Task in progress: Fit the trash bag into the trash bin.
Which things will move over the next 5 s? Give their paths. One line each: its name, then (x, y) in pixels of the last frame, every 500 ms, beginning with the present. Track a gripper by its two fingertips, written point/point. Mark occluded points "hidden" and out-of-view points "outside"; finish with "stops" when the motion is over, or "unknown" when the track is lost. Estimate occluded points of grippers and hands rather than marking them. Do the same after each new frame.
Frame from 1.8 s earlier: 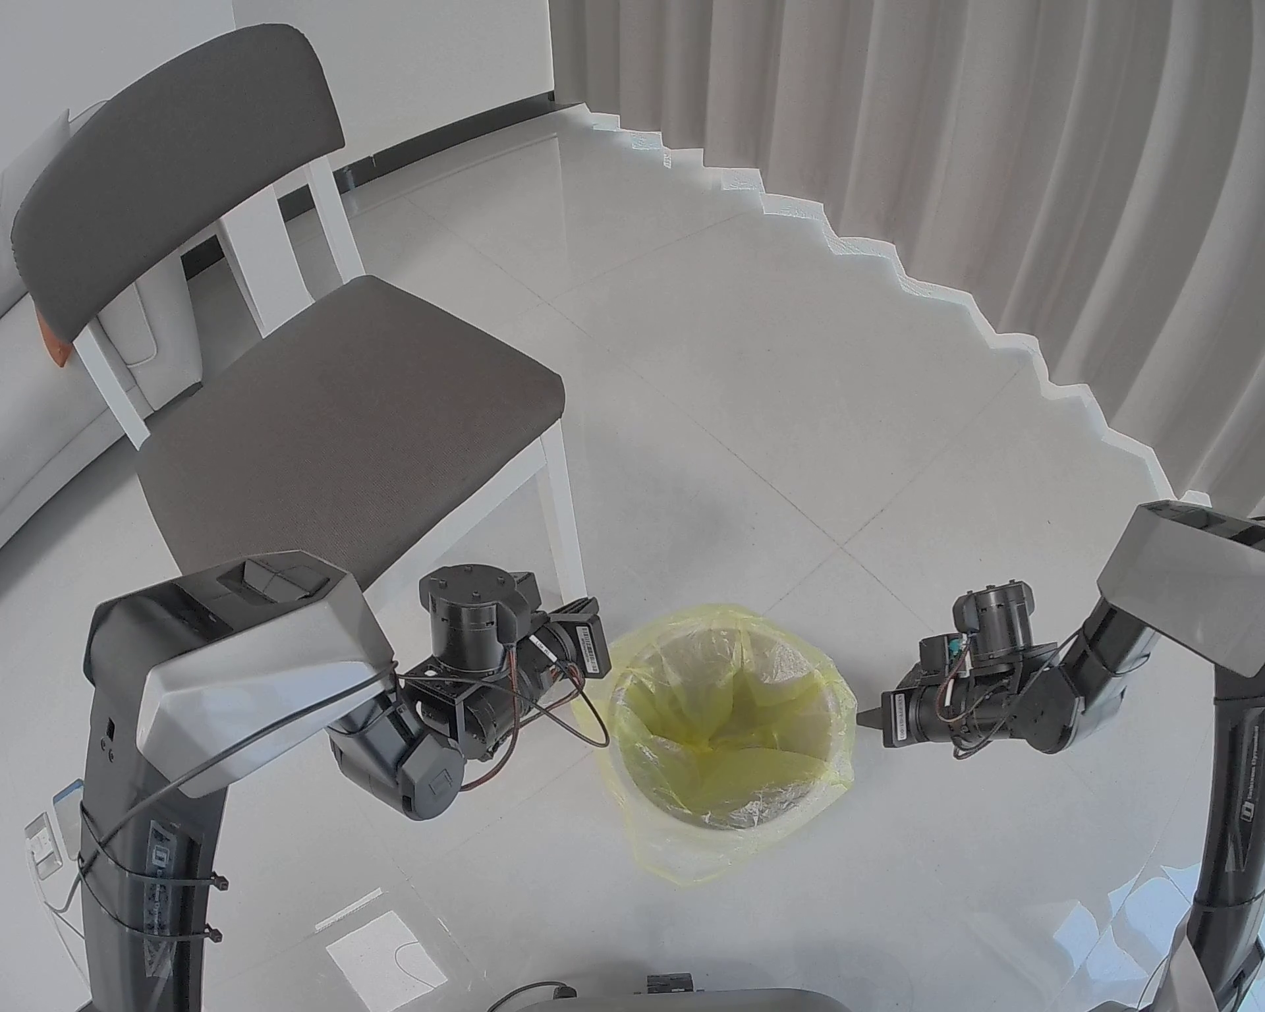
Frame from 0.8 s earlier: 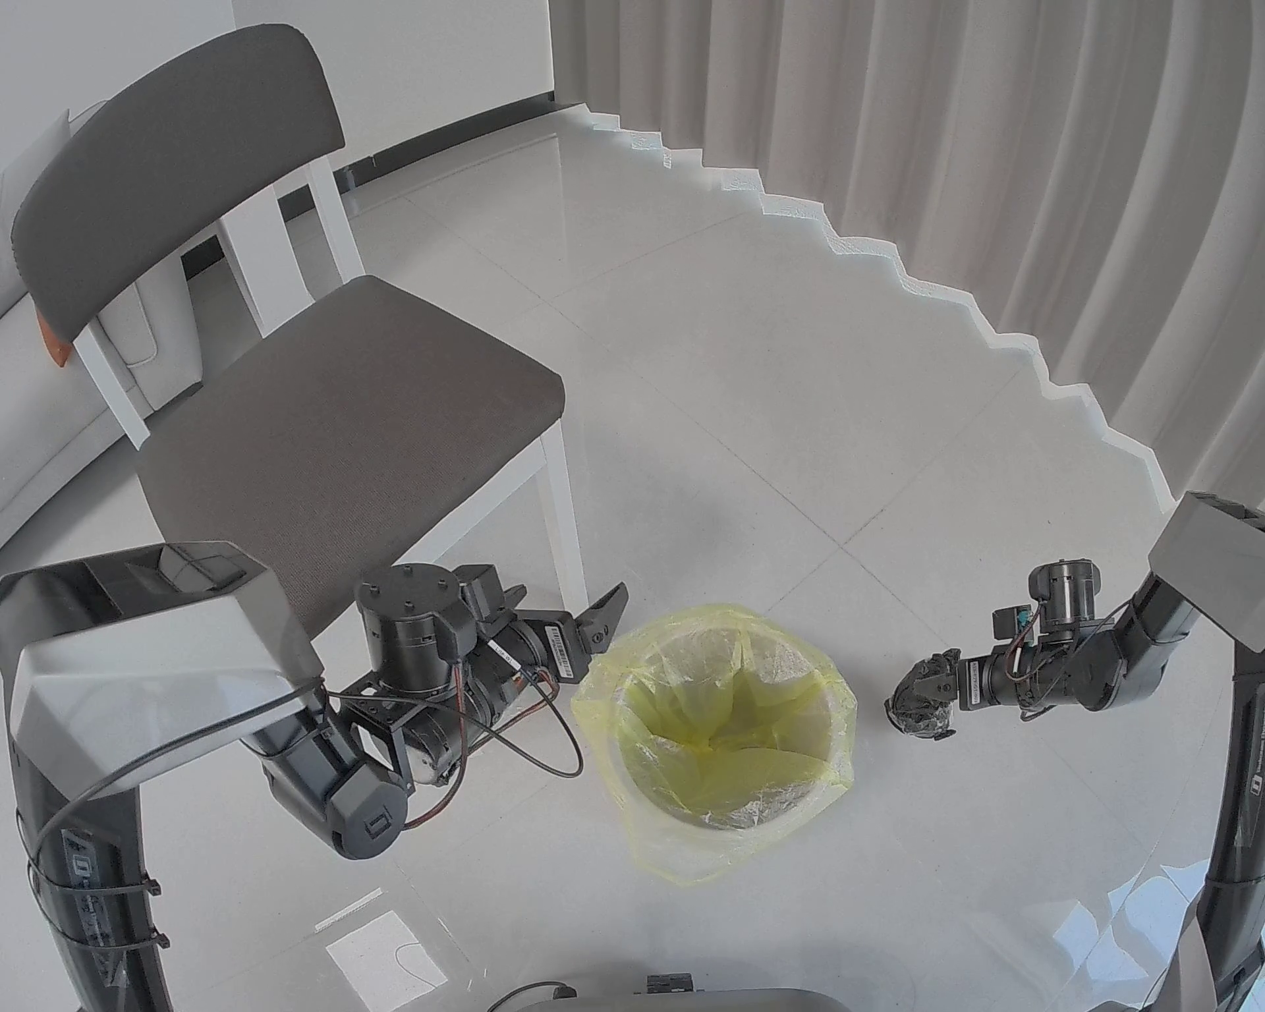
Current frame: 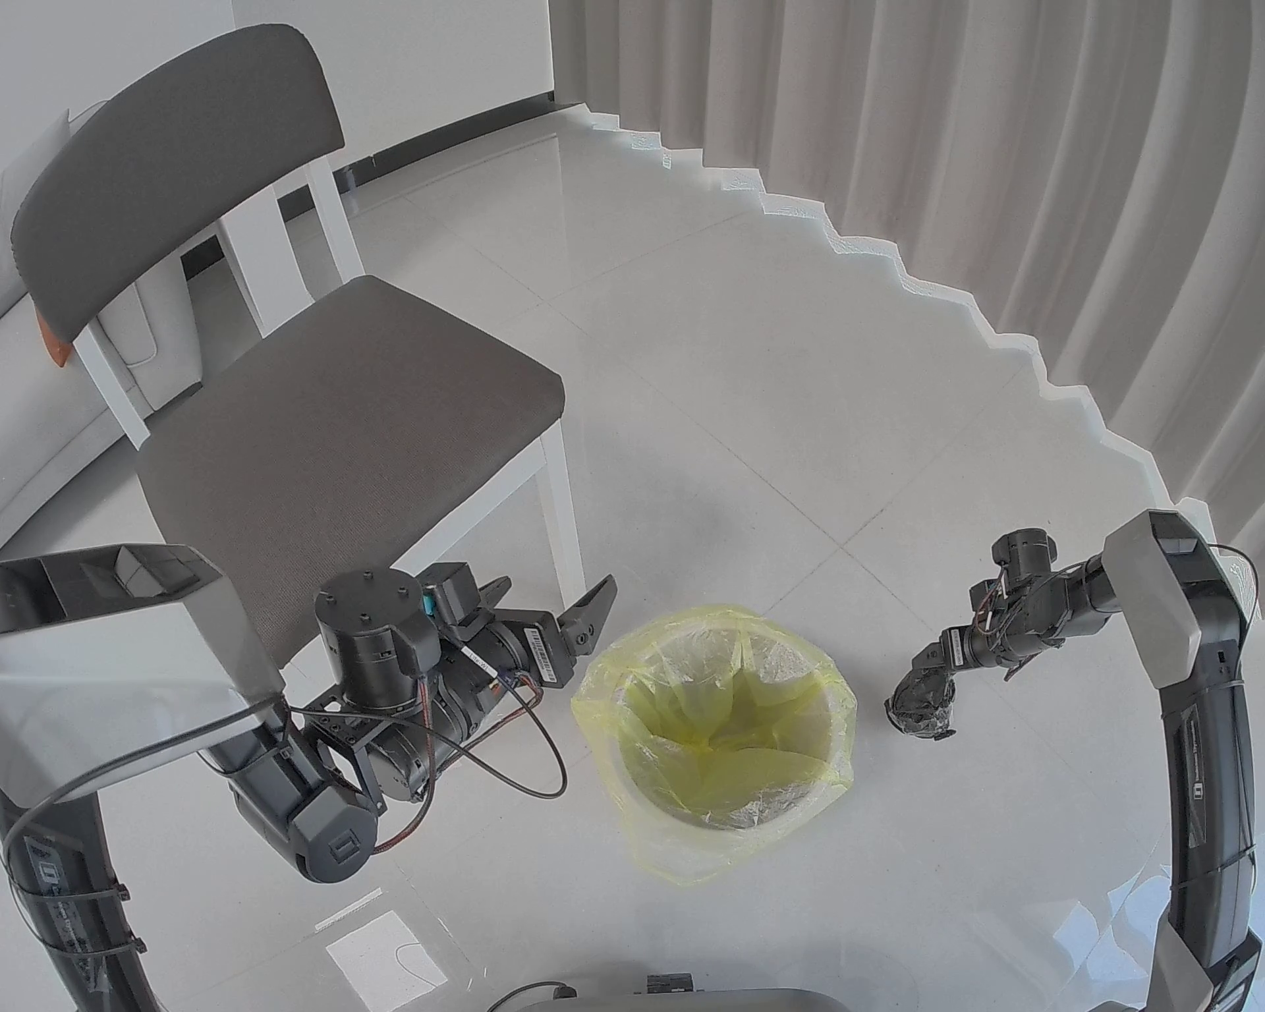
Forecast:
crumpled black plastic bag: (921, 698) (921, 698) (922, 656) (919, 615) (832, 663) (770, 717) (776, 727) (767, 765) (752, 735) (741, 719) (737, 736)
white wrapper: hidden hidden hidden hidden hidden hidden hidden (761, 731) hidden hidden (735, 721)
robot's left gripper: (512, 587)/(611, 591) (516, 588)/(615, 592) (515, 595)/(614, 600) (502, 603)/(600, 607) (500, 621)/(596, 626) (489, 608)/(586, 611) (484, 605)/(585, 609) (476, 597)/(577, 599) (477, 601)/(577, 603) (475, 602)/(576, 603) (470, 612)/(570, 613)
robot's right gripper: (920, 661)/(978, 655) (912, 682)/(960, 675) (937, 662)/(939, 662) (936, 589)/(939, 588) (841, 638)/(845, 635) (783, 696)/(788, 694) (784, 704)/(789, 702) (774, 740)/(778, 738) (759, 721)/(763, 719) (756, 662)/(760, 660) (745, 727)/(749, 725)

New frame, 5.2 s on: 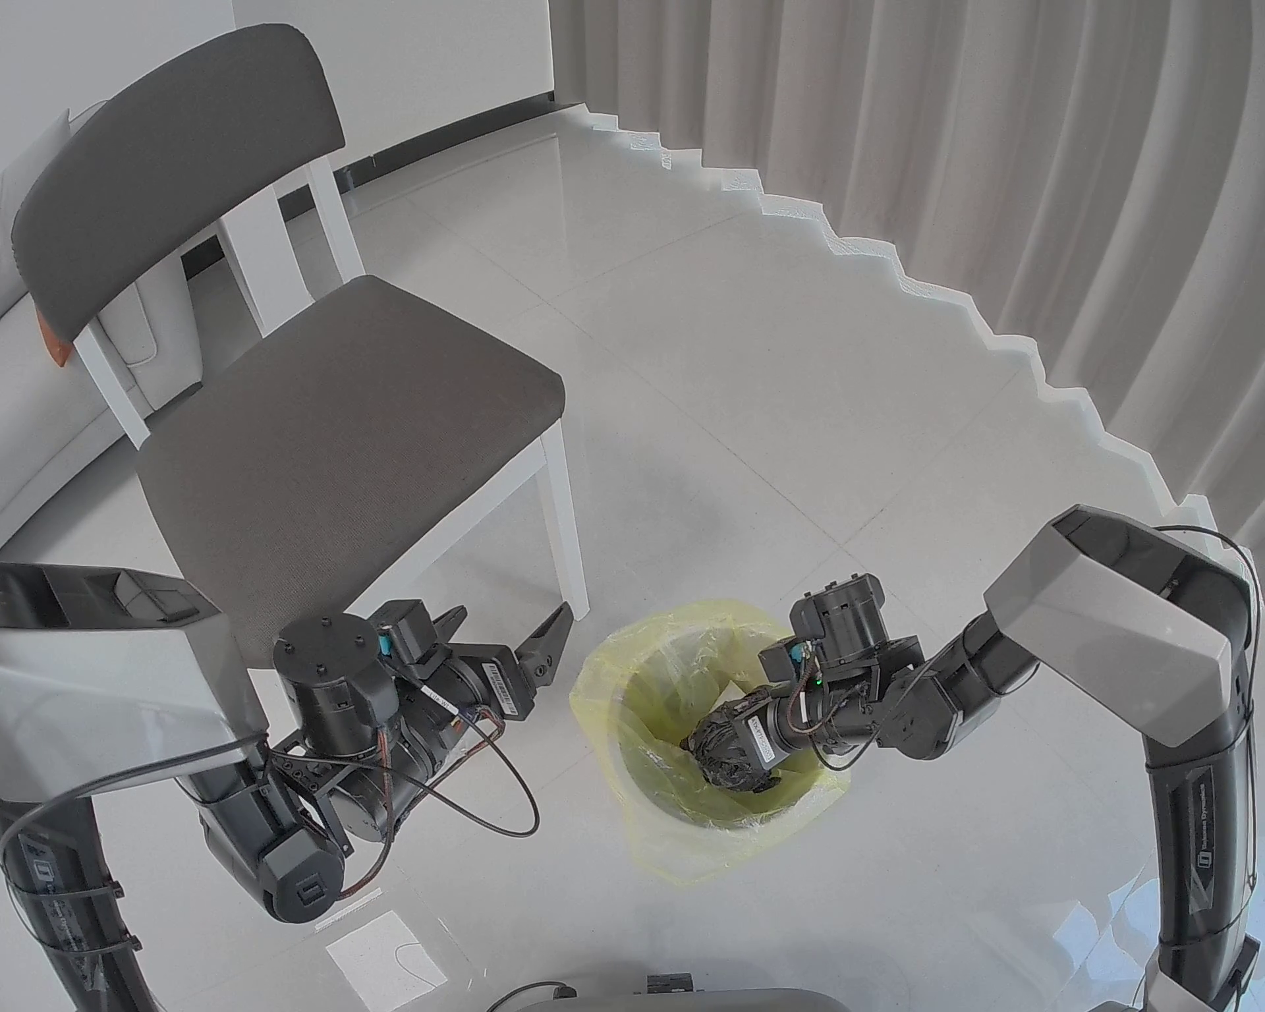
crumpled black plastic bag: (735, 745) (735, 753) (728, 763) (721, 773) (715, 781) (716, 780) (724, 777) stops
white wrapper: (735, 721) (735, 733) (732, 738) (728, 742) (725, 745) (728, 745) (738, 743) stops
robot's left gripper: (468, 616)/(568, 617) (469, 615)/(571, 617) (476, 630)/(577, 635) (521, 673)/(615, 684) (496, 687)/(580, 695) (524, 708)/(603, 725) (545, 695)/(623, 715) (457, 641)/(538, 649) (426, 605)/(510, 606) (436, 605)/(523, 608) (490, 620)/(579, 629)
robot's right gripper: (736, 722)/(740, 719) (730, 732)/(742, 726) (709, 739)/(779, 701) (807, 679)/(881, 648) (873, 676)/(944, 650) (887, 674)/(957, 649) (879, 670)/(947, 648) (873, 695)/(938, 674) (859, 685)/(920, 666) (848, 700)/(907, 682) (933, 656)/(992, 638)

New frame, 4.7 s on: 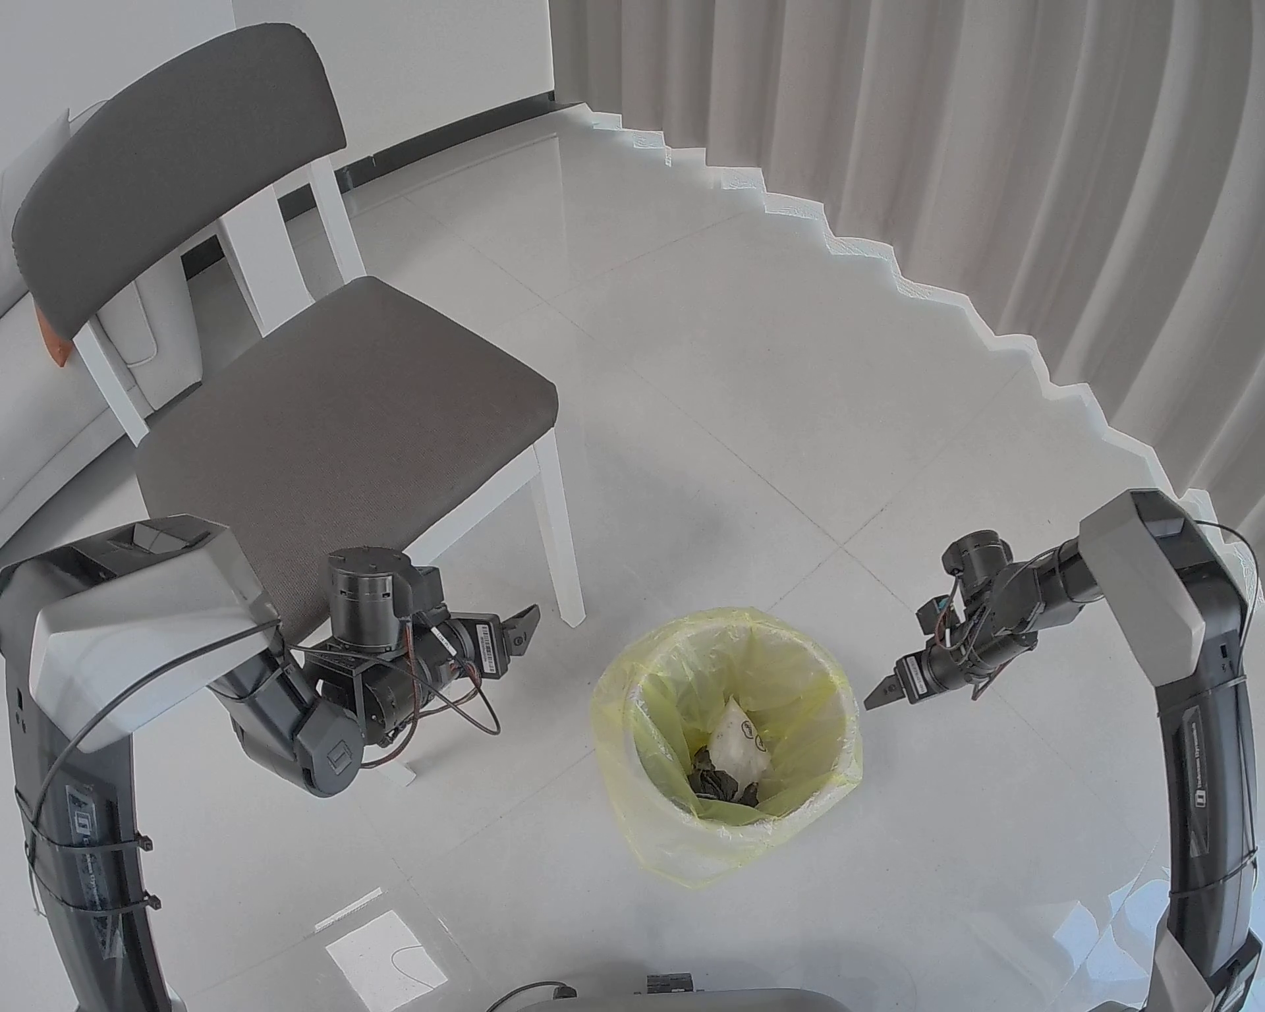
robot's left gripper: (450, 612)/(537, 618) (517, 604)/(611, 616) (364, 477)/(467, 481) (89, 547)/(147, 571) (6, 775)/(76, 822) (23, 827)/(109, 860) (53, 845)/(139, 883) (60, 849)/(148, 891) stops
robot's right gripper: (874, 702)/(932, 684) (982, 596)/(1044, 579) (1137, 491)/(1197, 484) (1261, 630)/outside outside outside outside (1214, 839)/(1263, 782) (1185, 860)/(1247, 804) (1201, 843)/outside (1227, 817)/outside

